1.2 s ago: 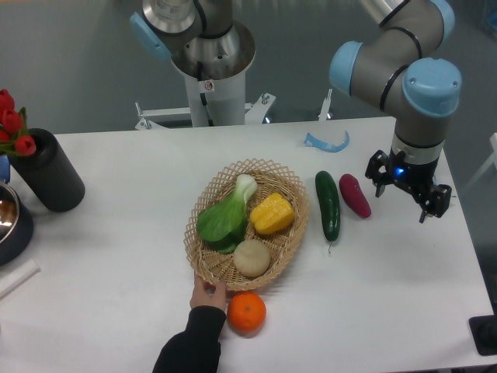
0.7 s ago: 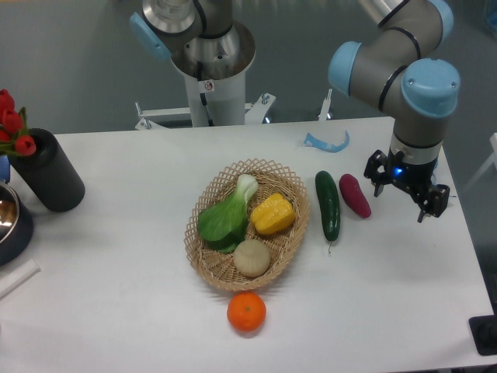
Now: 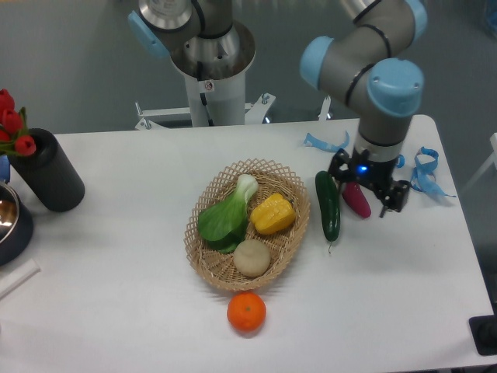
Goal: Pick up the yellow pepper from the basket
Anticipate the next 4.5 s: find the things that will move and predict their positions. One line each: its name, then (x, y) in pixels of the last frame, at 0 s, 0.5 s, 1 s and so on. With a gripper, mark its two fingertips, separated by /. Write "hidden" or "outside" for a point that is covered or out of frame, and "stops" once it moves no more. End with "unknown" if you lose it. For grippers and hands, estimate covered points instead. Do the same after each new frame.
yellow pepper: (273, 214) (273, 214) (273, 214) (273, 214) (273, 214) (271, 214) (271, 213) (281, 213) (334, 225) (375, 235)
gripper: (384, 213)/(344, 192) (334, 212)/(299, 189) (312, 217)/(280, 191) (297, 222)/(269, 196) (295, 220)/(267, 194) (290, 218)/(268, 197) (287, 212)/(275, 202) (285, 211)/(272, 201) (327, 217)/(312, 209) (399, 233)/(385, 227)

